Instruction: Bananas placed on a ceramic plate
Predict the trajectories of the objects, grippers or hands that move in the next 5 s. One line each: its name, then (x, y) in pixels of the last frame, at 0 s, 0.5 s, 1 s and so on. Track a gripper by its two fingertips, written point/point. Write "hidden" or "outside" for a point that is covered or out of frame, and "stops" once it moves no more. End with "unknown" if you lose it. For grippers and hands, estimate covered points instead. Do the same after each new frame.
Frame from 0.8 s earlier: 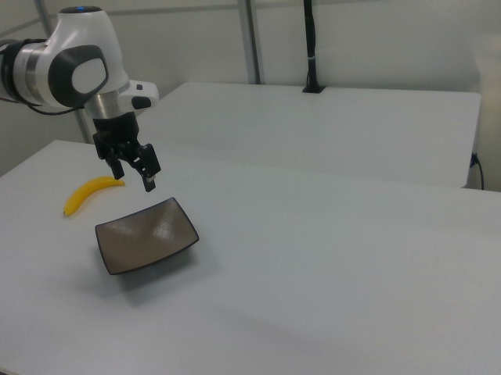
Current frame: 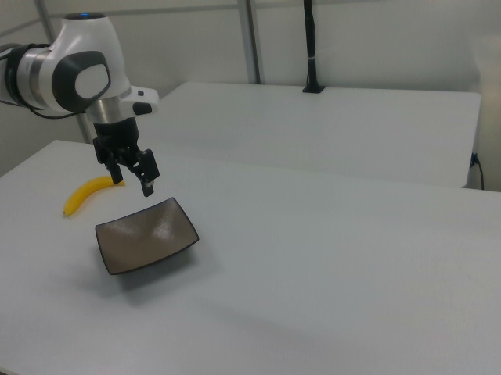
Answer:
yellow banana: (89, 190) (89, 190) (89, 190) (89, 190) (89, 190) (90, 183) (98, 182) (119, 199) (141, 216) (144, 228) (141, 238)
gripper: (149, 193)/(121, 182) (135, 195)/(113, 181) (102, 189)/(83, 172) (98, 195)/(80, 177) (91, 200)/(73, 185) (90, 195)/(83, 190) (93, 176)/(86, 171) (118, 182)/(111, 178) (136, 203)/(127, 201) (147, 204)/(121, 198) (148, 193)/(120, 190)

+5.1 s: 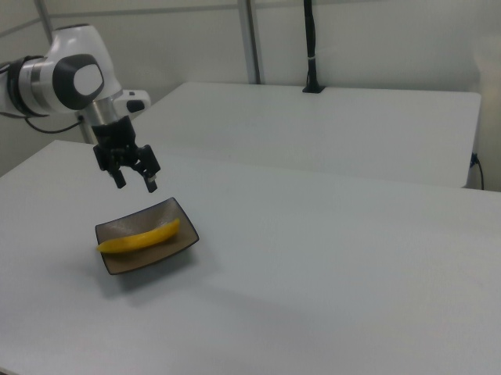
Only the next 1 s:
gripper: (153, 190)/(125, 186) (163, 188)/(133, 181) (170, 188)/(139, 179)

